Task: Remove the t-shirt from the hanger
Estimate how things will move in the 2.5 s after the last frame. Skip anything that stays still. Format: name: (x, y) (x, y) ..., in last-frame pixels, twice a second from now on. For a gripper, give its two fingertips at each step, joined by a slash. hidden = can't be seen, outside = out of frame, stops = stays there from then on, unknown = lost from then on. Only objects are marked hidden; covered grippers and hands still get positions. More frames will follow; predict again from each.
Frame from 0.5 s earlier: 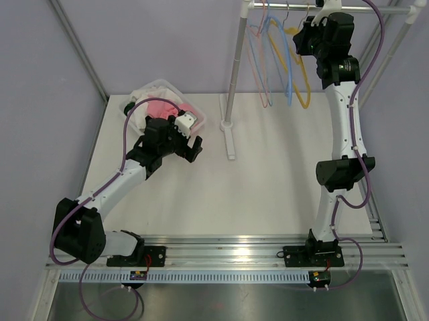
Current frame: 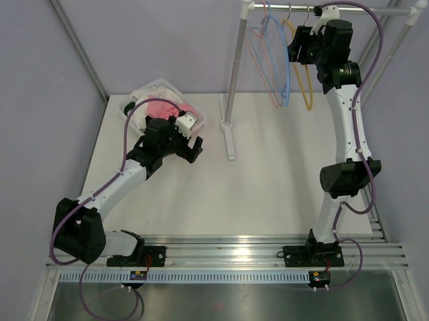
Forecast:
thin pink wire hanger: (263, 63) (259, 63) (255, 60) stops
thin blue wire hanger: (265, 62) (264, 61) (261, 59) (259, 59) stops
robot's left gripper: (185, 135)/(202, 149) (185, 135)/(203, 150) (179, 128)/(198, 143) (155, 128)/(180, 141) (148, 151)/(173, 161) (148, 149)/(173, 159)
robot's right gripper: (287, 49)/(304, 49) (296, 54)/(320, 53) (303, 68)/(334, 64) (296, 130)/(322, 128) (284, 151)/(304, 150) (282, 151)/(301, 149)

